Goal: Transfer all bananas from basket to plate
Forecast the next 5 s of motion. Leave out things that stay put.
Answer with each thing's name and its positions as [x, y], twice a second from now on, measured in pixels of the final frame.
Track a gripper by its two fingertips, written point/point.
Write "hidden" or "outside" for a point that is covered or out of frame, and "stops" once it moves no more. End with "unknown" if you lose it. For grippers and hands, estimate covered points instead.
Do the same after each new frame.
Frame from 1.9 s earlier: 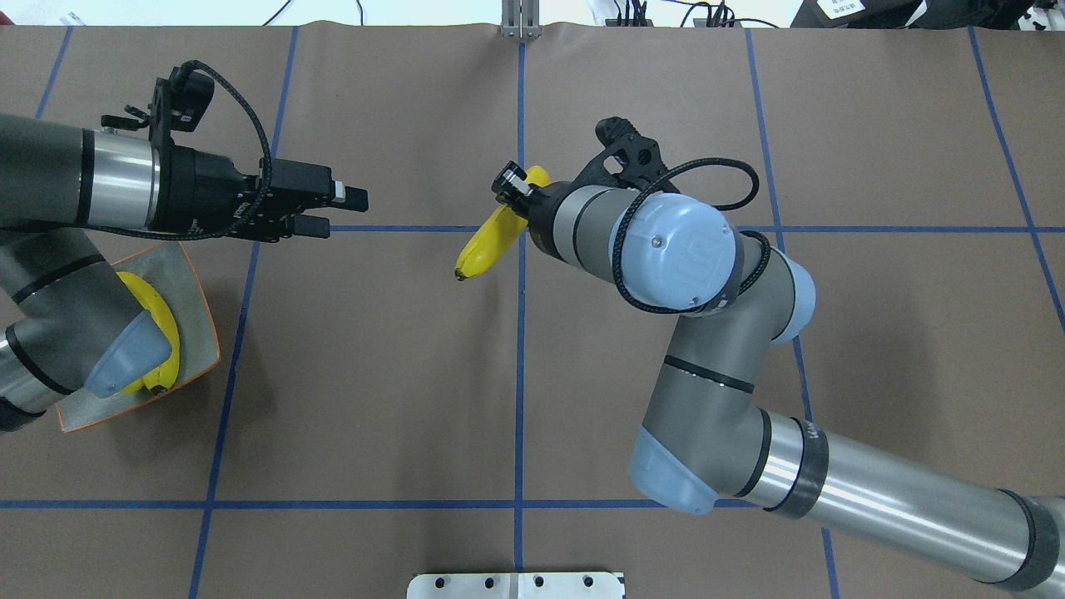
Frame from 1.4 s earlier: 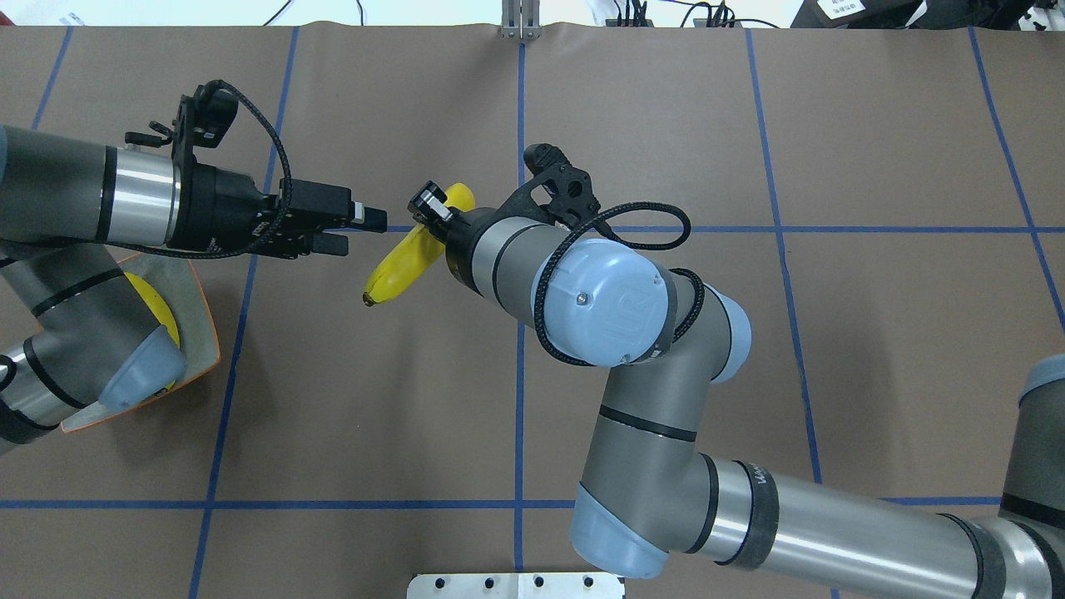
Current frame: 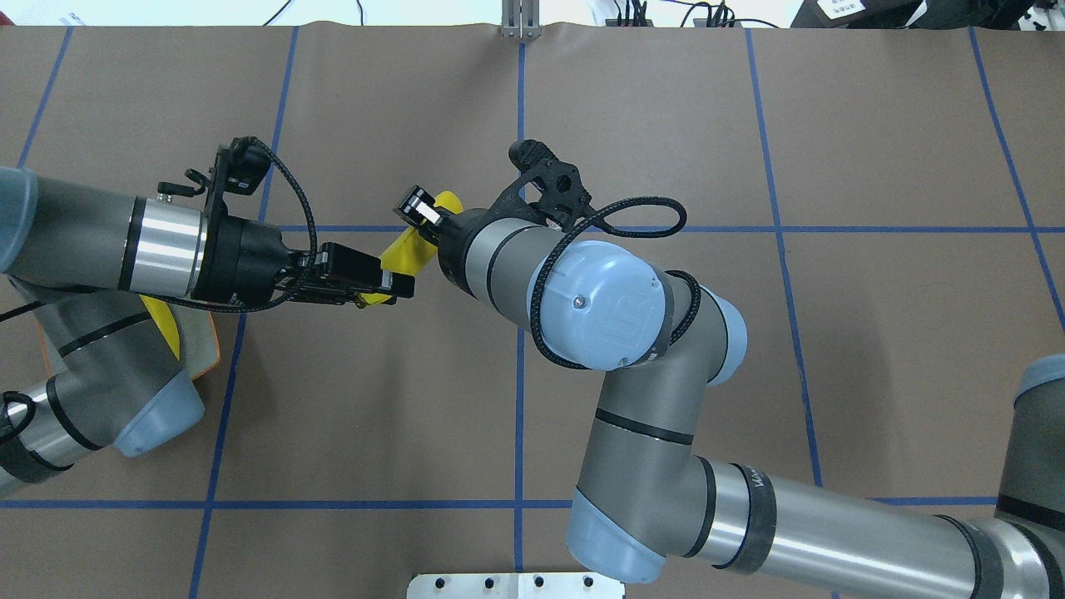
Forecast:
yellow banana: [411, 250] [413, 254] [372, 262] [256, 264] [141, 271] [91, 284] [92, 293] [129, 304] [152, 315] stops
robot's left gripper: [397, 292]/[412, 286] [391, 292]/[406, 286] [364, 298]/[378, 292] [242, 295]/[253, 289] [102, 308]/[114, 307] [53, 327]/[67, 330] [69, 335]/[85, 339] [75, 337]/[94, 341] [61, 334]/[95, 345] [83, 317]/[118, 330] [94, 308]/[128, 321]
robot's right gripper: [409, 213]/[442, 240] [405, 203]/[468, 248] [486, 166]/[546, 214] [626, 124]/[685, 165] [770, 125]/[837, 146] [901, 134]/[973, 137] [983, 138]/[1055, 133] [992, 137]/[1063, 132] [997, 136]/outside outside outside

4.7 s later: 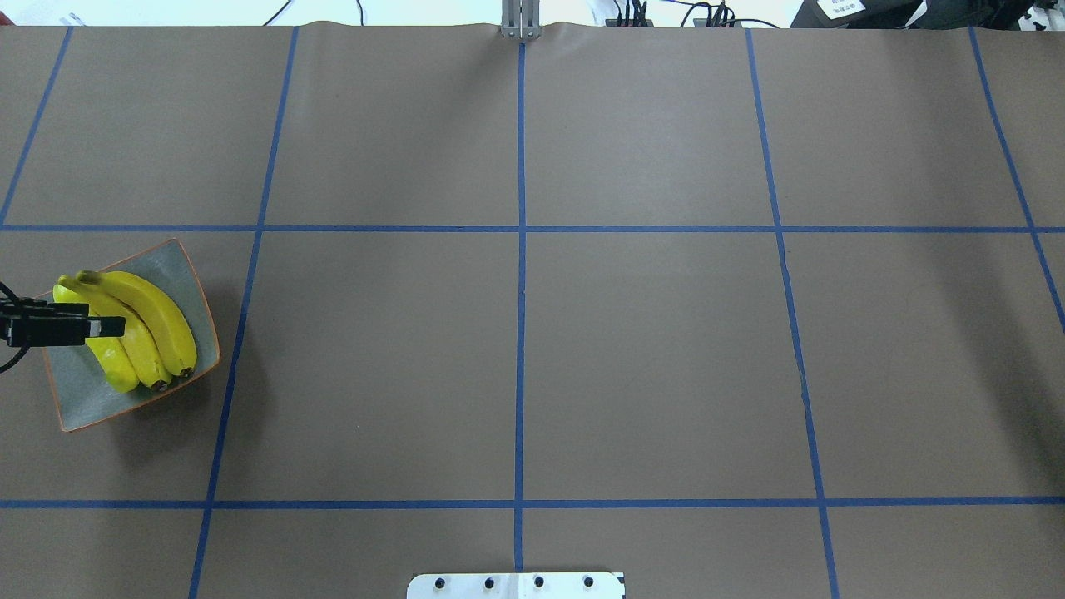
yellow banana: hidden hidden hidden hidden hidden hidden hidden hidden hidden [930, 176] [771, 188]
robot's left gripper: [88, 313]/[123, 326] [96, 306]/[130, 320] [104, 300]/[137, 314] [108, 297]/[141, 311] [107, 296]/[141, 310] [106, 296]/[139, 310] [106, 296]/[140, 310] [110, 295]/[144, 310] [139, 279]/[171, 291] [195, 249]/[224, 256] [331, 221]/[357, 218]
robot's right gripper: outside outside outside outside outside outside outside outside outside [1010, 145]/[1033, 152] [725, 114]/[748, 129]

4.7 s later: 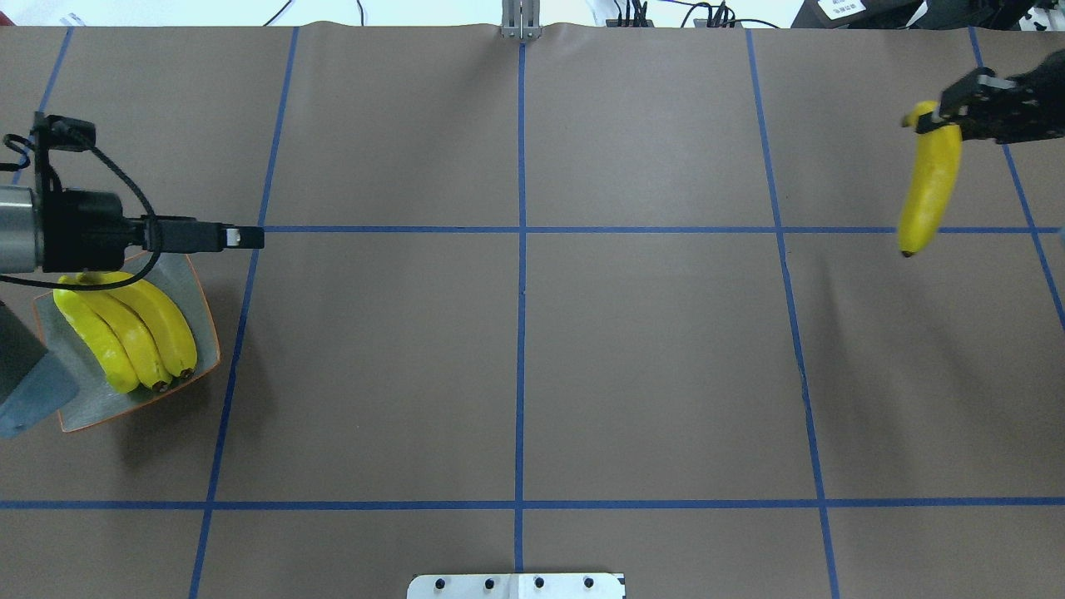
yellow banana: [930, 176] [687, 195] [531, 237] [456, 270] [436, 268] [405, 263] [316, 254] [240, 254] [170, 257] [156, 298] [154, 307]
robot's left gripper: [235, 233]/[262, 238] [359, 225]/[386, 221] [402, 251]/[430, 249] [417, 272]/[445, 274] [433, 295]/[458, 299] [442, 302]/[454, 303] [362, 298]/[374, 298] [206, 279]/[219, 279] [166, 283]/[183, 280] [167, 328]/[188, 325] [139, 343]/[163, 342]
robot's right gripper: [917, 126]/[941, 136] [650, 124]/[674, 141] [530, 178]/[554, 198] [460, 206]/[484, 226] [447, 203]/[471, 224] [452, 175]/[500, 217] [552, 132]/[608, 174] [707, 145]/[766, 169] [867, 167]/[931, 174] [995, 181]/[1061, 178] [1007, 181]/outside

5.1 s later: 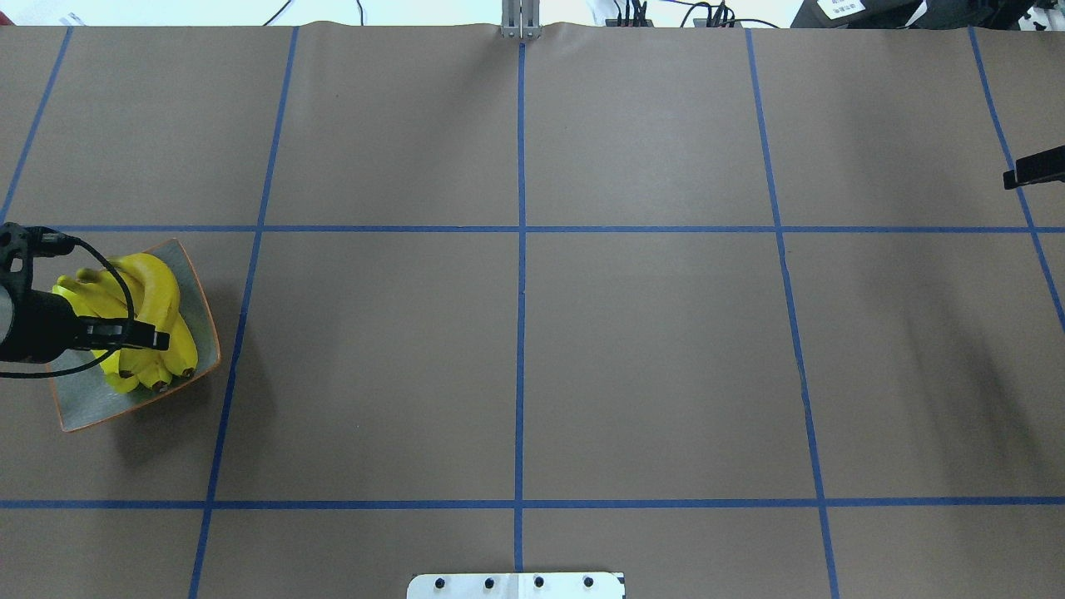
robot's left gripper: [135, 342]/[164, 341] [114, 329]/[169, 331] [36, 281]/[90, 295] outside outside outside outside outside stops
robot's right gripper: [1008, 181]/outside [1012, 181]/outside [1058, 190]/outside outside outside outside outside outside outside outside outside

